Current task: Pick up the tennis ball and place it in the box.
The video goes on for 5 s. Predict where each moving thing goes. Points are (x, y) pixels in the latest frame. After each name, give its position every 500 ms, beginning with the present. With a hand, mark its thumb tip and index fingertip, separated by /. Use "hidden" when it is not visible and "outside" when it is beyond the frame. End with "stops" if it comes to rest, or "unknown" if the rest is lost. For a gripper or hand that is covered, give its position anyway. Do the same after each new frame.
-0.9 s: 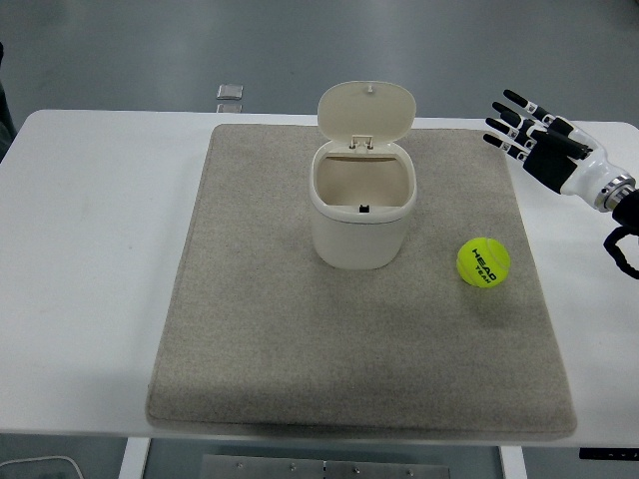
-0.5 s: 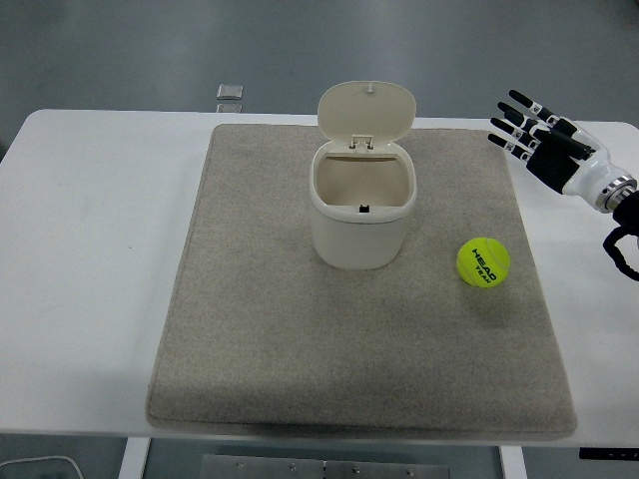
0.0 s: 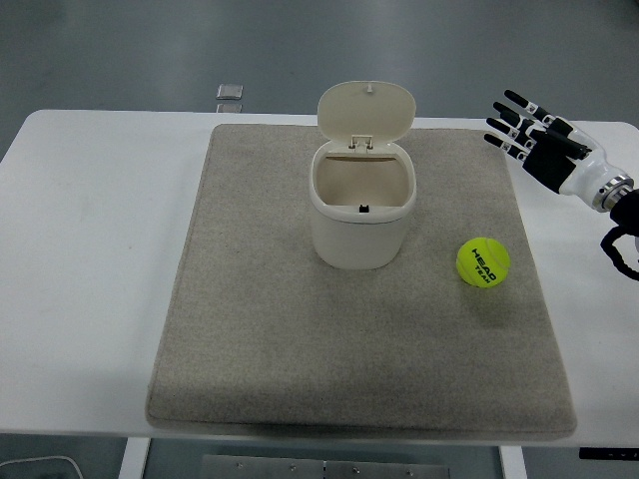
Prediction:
yellow tennis ball: (483, 262) (483, 262) (483, 262) (483, 262) (483, 262) (483, 262) (483, 262) (483, 253) (482, 212) (436, 170) (400, 160)
black and white robot hand: (531, 134)/(506, 93) (544, 132)/(513, 85) (545, 146)/(512, 88) (515, 203)/(489, 137) (498, 257)/(463, 190) (494, 283)/(457, 217) (492, 287)/(458, 232) (490, 277)/(460, 230) (489, 236)/(457, 187) (443, 197)/(409, 144) (407, 186)/(375, 133)

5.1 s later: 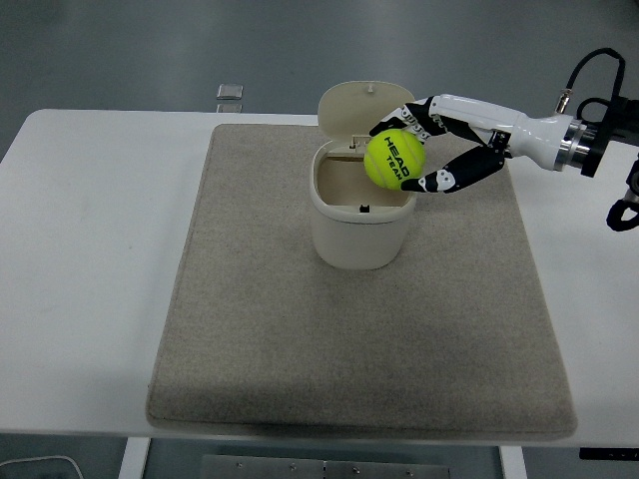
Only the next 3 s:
yellow tennis ball: (394, 160) (381, 189) (366, 201) stops
black and white robot hand: (401, 186)/(370, 133) (400, 193)/(365, 130) (420, 192)/(383, 119) (485, 164)/(457, 92) (523, 141)/(493, 79) (533, 124)/(504, 76) (531, 123)/(504, 82)

